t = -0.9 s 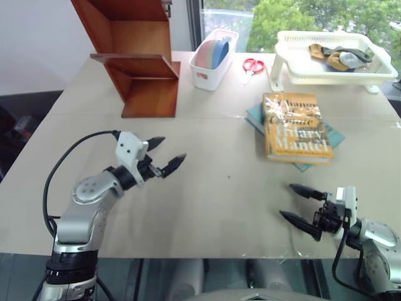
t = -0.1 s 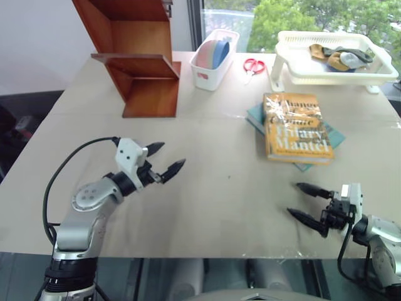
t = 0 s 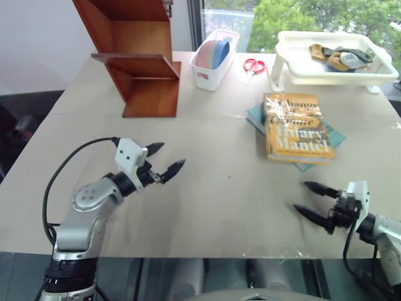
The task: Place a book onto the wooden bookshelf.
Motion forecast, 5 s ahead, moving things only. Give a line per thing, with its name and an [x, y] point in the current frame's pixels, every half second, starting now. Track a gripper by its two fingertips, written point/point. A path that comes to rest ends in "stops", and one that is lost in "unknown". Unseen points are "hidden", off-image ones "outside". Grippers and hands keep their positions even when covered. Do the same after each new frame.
orange book: [297, 127] [295, 125] [294, 124] [285, 123] [254, 150] [234, 177] [229, 182] [215, 178] [199, 173] [194, 171] [194, 168]
teal book: [295, 132] [295, 132] [295, 132] [287, 132] [255, 156] [234, 177] [230, 180] [231, 180] stops
left gripper: [165, 142]/[185, 159] [170, 140]/[186, 160] [165, 128]/[179, 155] [162, 124]/[176, 153] [161, 126]/[175, 153] [160, 127]/[175, 154] [159, 128]/[174, 155] [152, 136]/[166, 162] [136, 142]/[151, 165] [133, 158]/[145, 169] [161, 165]/[162, 173]
right gripper: [304, 182]/[293, 204] [348, 143]/[326, 153] [336, 126]/[327, 131] [315, 124]/[314, 130] [292, 141]/[287, 151] [288, 150]/[275, 164] [282, 155]/[276, 180] [261, 158]/[260, 191] [239, 159]/[238, 193] [255, 158]/[256, 191] [281, 146]/[281, 181]

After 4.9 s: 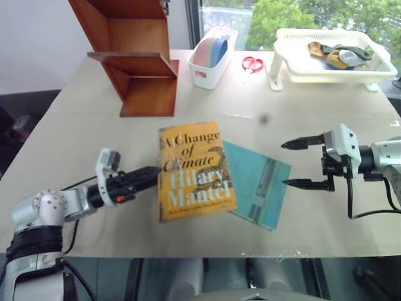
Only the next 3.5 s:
orange book: [194, 171] [193, 154] [191, 137] [214, 43] [180, 26] [150, 33] [134, 39] [133, 40]
left gripper: [160, 168]/[162, 176] [162, 153]/[162, 161] [163, 137]/[163, 146] [192, 46]/[187, 41] [162, 22]/[155, 15] [135, 27]/[128, 18] [111, 33]/[100, 19] [85, 34]/[68, 17]
right gripper: [281, 146]/[281, 182] [282, 143]/[281, 178] [283, 140]/[280, 175] [323, 85]/[314, 118] [333, 71]/[324, 104] [332, 72]/[322, 105] stops

